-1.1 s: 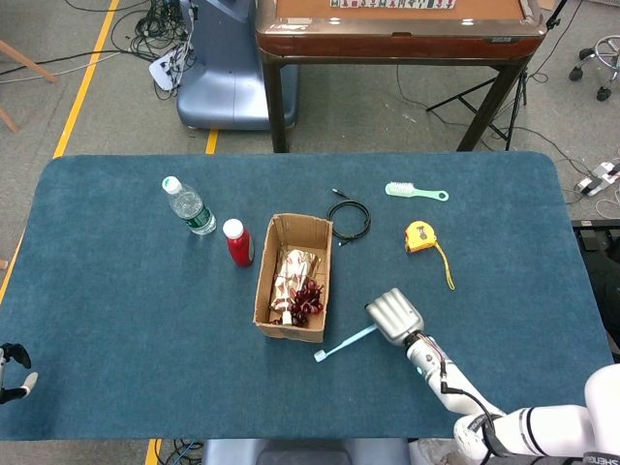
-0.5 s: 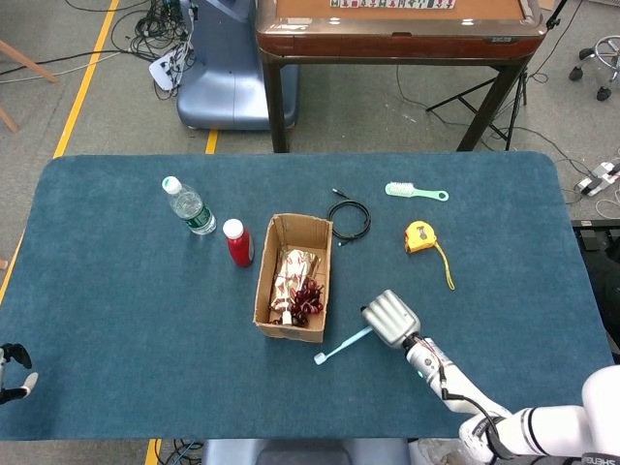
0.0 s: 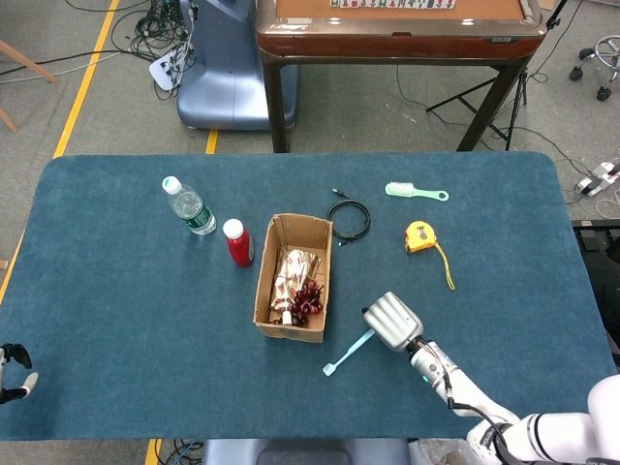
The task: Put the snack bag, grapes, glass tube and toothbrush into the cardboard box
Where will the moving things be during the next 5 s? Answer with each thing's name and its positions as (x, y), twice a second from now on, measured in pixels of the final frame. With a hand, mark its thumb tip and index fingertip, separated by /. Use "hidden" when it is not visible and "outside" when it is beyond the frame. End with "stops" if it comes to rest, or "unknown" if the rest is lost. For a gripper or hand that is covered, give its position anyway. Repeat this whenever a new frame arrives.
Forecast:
light blue toothbrush: (356, 346) (361, 342) (366, 339) (359, 334) (357, 318) (355, 298) (344, 283) (319, 281) (295, 278) (295, 273) (296, 272)
left robot hand: (35, 375)/(29, 367) (35, 375)/(29, 367) (35, 375)/(30, 367) (35, 375)/(29, 367) (36, 375)/(30, 367) (36, 374)/(31, 366) (37, 372)/(31, 365) (36, 372)/(30, 365) (36, 372)/(29, 365) (39, 370)/(33, 362) (50, 368)/(45, 360)
right robot hand: (375, 327)/(368, 318) (381, 325)/(375, 315) (387, 323)/(381, 312) (388, 317)/(381, 307) (391, 301)/(385, 290) (386, 282)/(381, 271) (371, 269)/(366, 257) (342, 267)/(337, 253) (320, 266)/(307, 233) (353, 268)/(344, 232) (443, 288)/(437, 252)

